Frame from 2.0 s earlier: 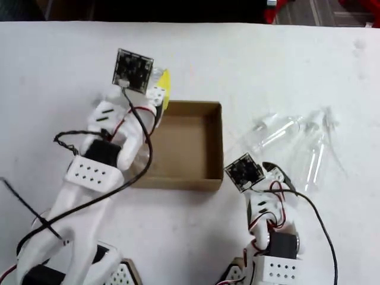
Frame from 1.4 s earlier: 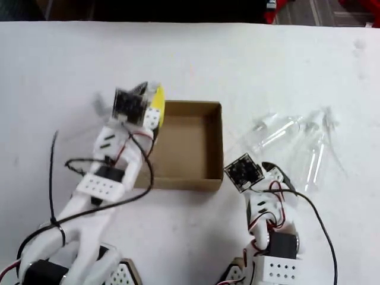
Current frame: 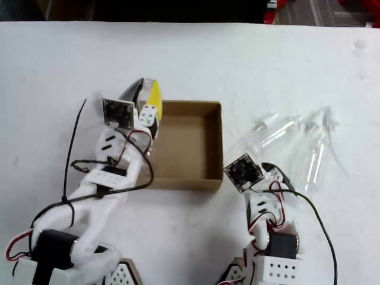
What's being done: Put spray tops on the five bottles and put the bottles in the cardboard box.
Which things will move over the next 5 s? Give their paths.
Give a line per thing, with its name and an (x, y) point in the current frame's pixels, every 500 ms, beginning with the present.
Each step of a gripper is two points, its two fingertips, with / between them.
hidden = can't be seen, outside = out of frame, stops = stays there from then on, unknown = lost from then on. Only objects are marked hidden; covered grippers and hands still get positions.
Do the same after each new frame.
clear plastic bottle: (150, 104) (149, 116) (149, 116) (150, 116) (150, 116) (150, 116) (150, 116) (151, 116) (151, 116) hidden hidden
clear plastic bottle: hidden hidden hidden hidden (109, 144) (109, 144) (108, 144) (106, 144) (115, 139) (143, 129) (171, 119)
left gripper: (143, 78)/(156, 80) (140, 80)/(163, 81) (134, 77)/(158, 78) (109, 76)/(134, 75) (80, 89)/(106, 87) (95, 109)/(120, 105) (109, 112)/(133, 109) (112, 113)/(131, 111) (122, 107)/(135, 105) (143, 92)/(157, 93) (164, 77)/(179, 81)

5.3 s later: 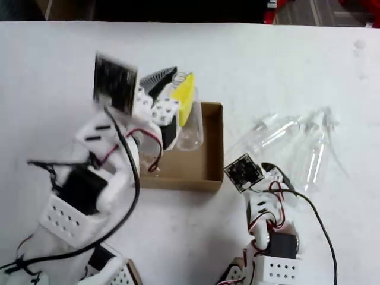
clear plastic bottle: (188, 113) (187, 125) (186, 137) (185, 135) stops
left gripper: (176, 68)/(192, 73) (180, 89)/(195, 95) (185, 110)/(198, 116) (184, 109)/(197, 115) (183, 107)/(196, 114) (183, 106)/(195, 112) (182, 107)/(198, 113) (182, 107)/(200, 114) (180, 103)/(199, 110) (178, 97)/(198, 105) (103, 90)/(128, 95)

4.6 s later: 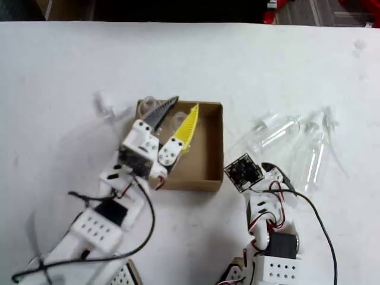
left gripper: (178, 96)/(198, 104) (92, 95)/(115, 99) (34, 124)/(52, 116) (51, 134)/(68, 129) (67, 134)/(85, 132) (75, 133)/(93, 131) (79, 132)/(98, 131) stops
right gripper: (256, 165)/(262, 163) (256, 165)/(262, 163) (256, 165)/(262, 163) (253, 168)/(259, 165) (247, 173)/(253, 170) (256, 154)/(263, 152) (258, 131)/(269, 128) (236, 112)/(253, 107) (150, 101)/(167, 93) (147, 105)/(164, 97) (145, 108)/(160, 100)

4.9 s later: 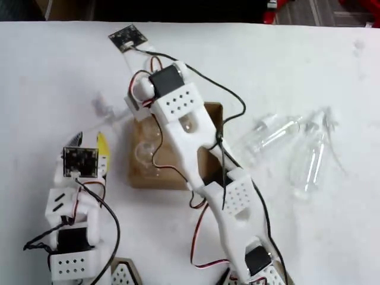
clear plastic bottle: (151, 116) (151, 116) (160, 112) (154, 113) (152, 114) (151, 115) stops
right gripper: (145, 108)/(161, 100) (146, 106)/(158, 100) (155, 99)/(167, 93) (149, 100)/(161, 94) (146, 102)/(158, 96) (144, 104)/(156, 97) (142, 106)/(155, 99) (142, 108)/(159, 99) (156, 89)/(173, 81) (300, 84)/(319, 87) (296, 107)/(313, 112)

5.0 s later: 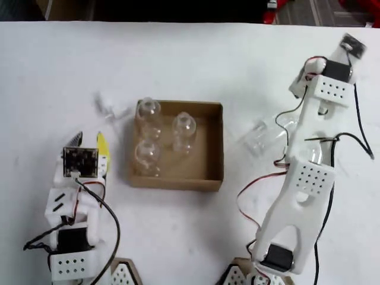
clear plastic bottle: (273, 136) (273, 136) (273, 136) (273, 136) (272, 136) (272, 134) (273, 130) (282, 112) (293, 92) (291, 83) (252, 108)
right gripper: (296, 107)/(313, 112) (295, 111)/(311, 117) (294, 115)/(309, 122) (294, 116)/(308, 124) (295, 114)/(308, 124) (296, 112)/(307, 122) (297, 110)/(305, 120) (304, 88)/(313, 98) (304, 60)/(316, 66) (299, 47)/(315, 49) (254, 58)/(272, 59)

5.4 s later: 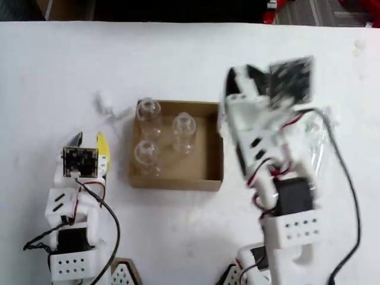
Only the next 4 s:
clear plastic bottle: (232, 106) (207, 107) (211, 104) (209, 105) (209, 107) (208, 110) (208, 112) (206, 114) (203, 115)
right gripper: (232, 68)/(248, 65) (194, 77)/(207, 72) (201, 73)/(214, 69) (201, 77)/(213, 74) (201, 79)/(212, 76) (202, 84)/(213, 81) (204, 84)/(218, 80) (229, 78)/(245, 77) (253, 72)/(271, 73)

